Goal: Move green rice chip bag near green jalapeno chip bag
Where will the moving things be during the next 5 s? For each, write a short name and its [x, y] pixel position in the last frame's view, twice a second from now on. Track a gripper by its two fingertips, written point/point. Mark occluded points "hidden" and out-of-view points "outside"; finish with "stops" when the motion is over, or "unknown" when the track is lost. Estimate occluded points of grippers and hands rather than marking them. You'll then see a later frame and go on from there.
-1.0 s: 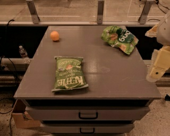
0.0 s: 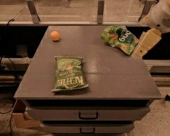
green rice chip bag: [120, 39] [120, 39] [120, 39] [120, 39] [120, 39] [120, 39] [120, 39] [120, 39] [118, 41] [119, 38] [116, 39]
robot gripper with yellow fingers: [134, 57]/[141, 23] [120, 43]/[132, 20] [112, 38]/[123, 22] [109, 36]/[118, 23] [111, 37]/[120, 24] [113, 37]/[121, 25] [113, 38]/[120, 26] [113, 40]/[119, 29] [114, 38]/[116, 35] [114, 34]/[116, 32] [112, 35]/[113, 32]

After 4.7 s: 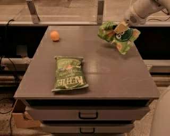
green rice chip bag: [119, 37] [115, 40] [110, 43] [106, 46] [102, 49] [99, 52] [98, 53] [98, 55] [98, 60] stops
robot gripper with yellow fingers: [114, 33]/[116, 30] [111, 35]/[112, 33] [108, 38]/[109, 35] [104, 41]/[105, 38] [101, 44]/[101, 42] [98, 47]/[98, 44] [97, 47]/[97, 45] [96, 49]/[97, 45] [95, 50]/[97, 43] [99, 51]/[103, 36] [101, 50]/[106, 34]

